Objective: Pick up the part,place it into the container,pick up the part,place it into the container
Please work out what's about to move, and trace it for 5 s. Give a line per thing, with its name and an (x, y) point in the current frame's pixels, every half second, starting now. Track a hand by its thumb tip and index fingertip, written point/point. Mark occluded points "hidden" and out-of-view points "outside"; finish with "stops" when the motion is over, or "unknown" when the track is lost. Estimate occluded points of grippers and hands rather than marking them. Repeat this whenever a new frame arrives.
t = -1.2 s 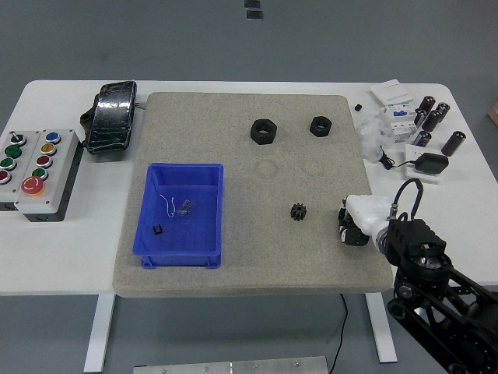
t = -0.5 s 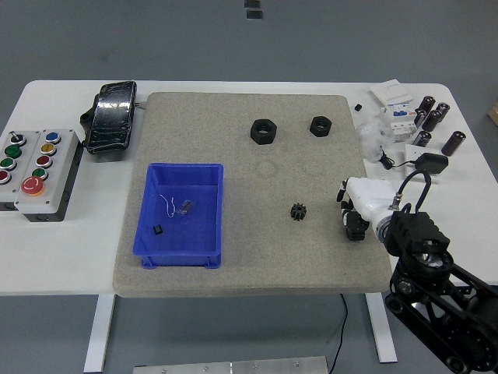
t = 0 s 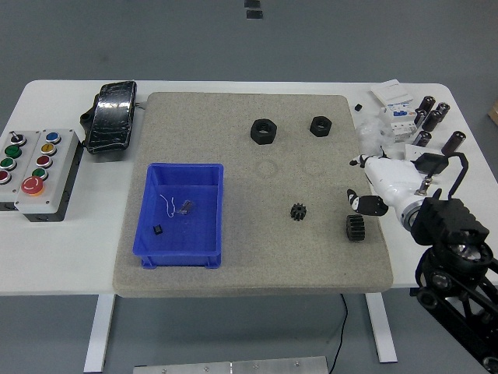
large black gear: (356, 228) (356, 228) (356, 228) (356, 229) (333, 206) (285, 179) (214, 193) (203, 211) (202, 233) stops
white and black robot hand: (349, 191)/(351, 163) (348, 256)/(352, 199) (348, 245)/(346, 209) (351, 242)/(347, 217) (329, 220)/(325, 195) (282, 194)/(278, 167) (212, 210)/(205, 181) (197, 223)/(190, 186) (193, 208)/(198, 156) (240, 215)/(244, 167) (283, 226)/(282, 190)

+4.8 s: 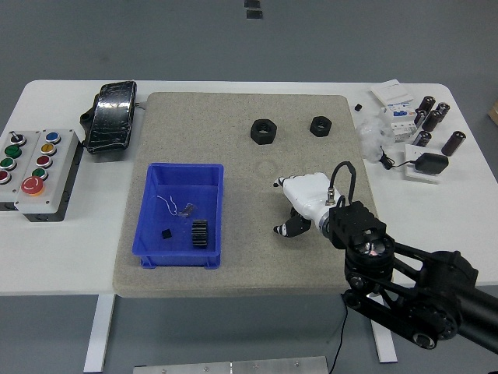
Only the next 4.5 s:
small black gear: (298, 211) (298, 211) (296, 200) (218, 183) (196, 210) (205, 195) stops
white and black robot hand: (275, 229)/(275, 185) (296, 222)/(293, 199) (296, 212)/(292, 191) (220, 198)/(212, 172) (202, 222)/(188, 196) (205, 207)/(195, 172) (303, 132)/(312, 104) (402, 139)/(395, 115) (416, 141)/(411, 117) (419, 138)/(414, 114)

